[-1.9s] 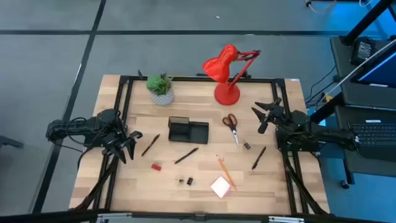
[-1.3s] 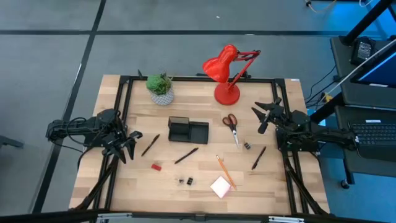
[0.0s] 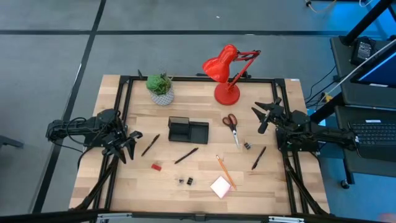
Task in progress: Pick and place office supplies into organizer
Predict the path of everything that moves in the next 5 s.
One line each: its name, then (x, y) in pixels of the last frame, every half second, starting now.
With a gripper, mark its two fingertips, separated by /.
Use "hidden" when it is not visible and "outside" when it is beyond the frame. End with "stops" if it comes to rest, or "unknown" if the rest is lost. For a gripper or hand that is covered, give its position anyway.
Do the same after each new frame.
robot's left gripper: (132, 160)/(126, 163) (132, 160)/(126, 163) (132, 160)/(126, 163) (132, 160)/(126, 163) (132, 160)/(126, 163) (137, 156)/(131, 161) (152, 124)/(151, 132) (150, 116)/(150, 124) (151, 117)/(151, 124) (152, 117)/(152, 124) (156, 114)/(156, 121)

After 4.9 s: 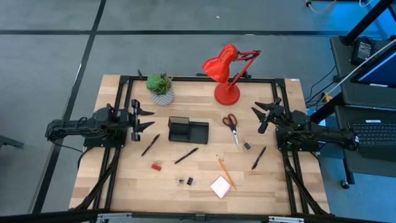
robot's left gripper: (155, 114)/(155, 122) (161, 113)/(162, 119) (156, 115)/(158, 121) (150, 129)/(154, 133) (152, 136)/(156, 140) (153, 138)/(157, 142) (154, 140)/(157, 144) (155, 142)/(157, 144) (155, 141)/(157, 143) (156, 141)/(156, 142) (160, 134)/(161, 135)

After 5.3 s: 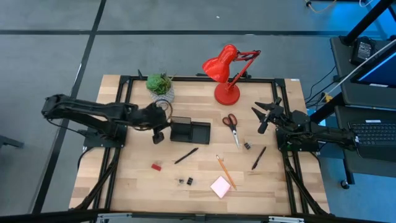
robot's left gripper: (170, 124)/(170, 124) (185, 119)/(185, 120) (191, 120)/(191, 121) (188, 121)/(188, 122) (185, 121)/(186, 123) (185, 121)/(185, 124) (189, 121)/(189, 126) (186, 142)/(184, 148) (185, 151)/(184, 157) (183, 158)/(184, 164) (177, 156)/(178, 161)

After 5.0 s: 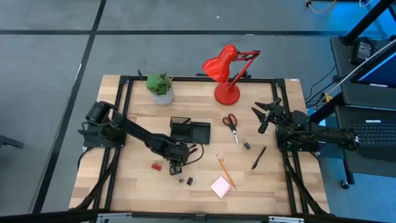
black pen: (186, 155) (186, 156) (186, 156) (184, 157) (179, 154) (184, 149) (187, 129) (187, 123) stops
robot's left gripper: (177, 156)/(178, 161) (175, 154)/(175, 157) (175, 156)/(175, 156) (172, 157)/(172, 158) (168, 153)/(168, 154) (173, 151)/(173, 152) (177, 126)/(177, 127) (183, 126)/(183, 126) stops
robot's right gripper: (252, 108)/(255, 103) (252, 108)/(255, 103) (252, 108)/(255, 103) (252, 108)/(255, 103) (252, 108)/(255, 103) (252, 108)/(255, 103) (252, 108)/(255, 103) (252, 106)/(255, 102) (247, 112)/(249, 106) (219, 118)/(220, 111) (193, 123)/(193, 115)

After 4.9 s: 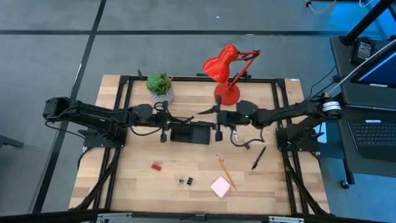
robot's right gripper: (197, 122)/(197, 114) (187, 126)/(187, 118) (187, 123)/(187, 121) (187, 124)/(187, 122) (187, 125)/(187, 123) (184, 120)/(184, 118) (182, 124)/(182, 122) (183, 125)/(183, 123) (183, 125)/(183, 123) (183, 126)/(183, 121) (185, 125)/(185, 118)

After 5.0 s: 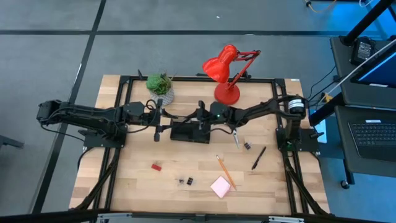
robot's left gripper: (178, 119)/(178, 125) (176, 129)/(175, 135) (173, 152)/(170, 158) (162, 163)/(160, 169) (158, 165)/(156, 171) (155, 166)/(154, 170) (157, 168)/(157, 168) (173, 149)/(173, 150) (179, 135)/(179, 135) stops
robot's right gripper: (185, 125)/(185, 118) (200, 126)/(200, 119) (219, 121)/(220, 113) (221, 117)/(221, 110) (221, 118)/(221, 111) (221, 118)/(221, 111) (221, 118)/(221, 111) (221, 119)/(222, 112) stops

